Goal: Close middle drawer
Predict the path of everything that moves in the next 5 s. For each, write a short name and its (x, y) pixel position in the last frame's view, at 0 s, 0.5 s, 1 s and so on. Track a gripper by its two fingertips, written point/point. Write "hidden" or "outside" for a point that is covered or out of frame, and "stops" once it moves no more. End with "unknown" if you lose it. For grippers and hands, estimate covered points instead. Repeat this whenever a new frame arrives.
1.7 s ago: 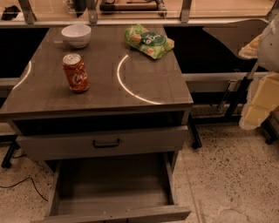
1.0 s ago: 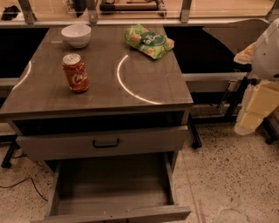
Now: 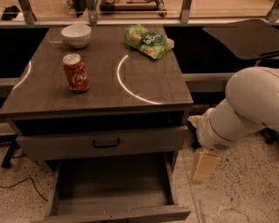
grey drawer with black handle: (112, 191) (112, 191) (112, 191) (112, 191) (112, 191) (112, 191) (112, 191) (112, 191) (112, 191) (112, 189) (112, 179)
robot gripper: (188, 118)/(197, 181) (190, 123)/(197, 186) (189, 137)/(195, 199) (185, 156)/(190, 214) (174, 170)/(182, 221) (171, 177)/(181, 221) (168, 179)/(178, 221) (166, 178)/(174, 221) (163, 179)/(168, 220) (162, 186)/(166, 214) (161, 185)/(164, 201)

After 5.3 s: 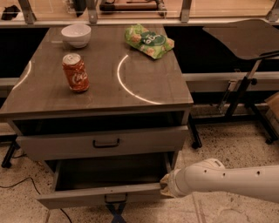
grey drawer with black handle: (112, 172) (112, 172) (112, 172) (112, 174) (112, 175) (112, 176) (112, 176) (112, 176) (112, 174) (112, 169) (112, 160)
robot gripper: (160, 181)/(162, 192) (160, 182)/(161, 188) (161, 183)/(162, 187) (161, 185)/(161, 189) (166, 186)/(167, 191) (172, 189)/(173, 195) (174, 199)/(175, 203) (169, 206)/(170, 211) (163, 202)/(164, 207) (158, 191)/(159, 196) (153, 178)/(154, 182)

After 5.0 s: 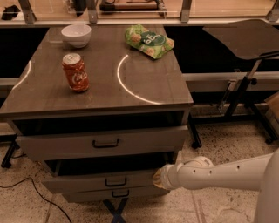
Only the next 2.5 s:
grey drawer with black handle: (112, 160) (112, 157) (112, 153) stops
robot gripper: (153, 178)/(154, 182) (151, 172)/(152, 177) (148, 167)/(149, 171) (160, 172)/(161, 176) (171, 176)/(172, 181) (179, 179)/(180, 184)

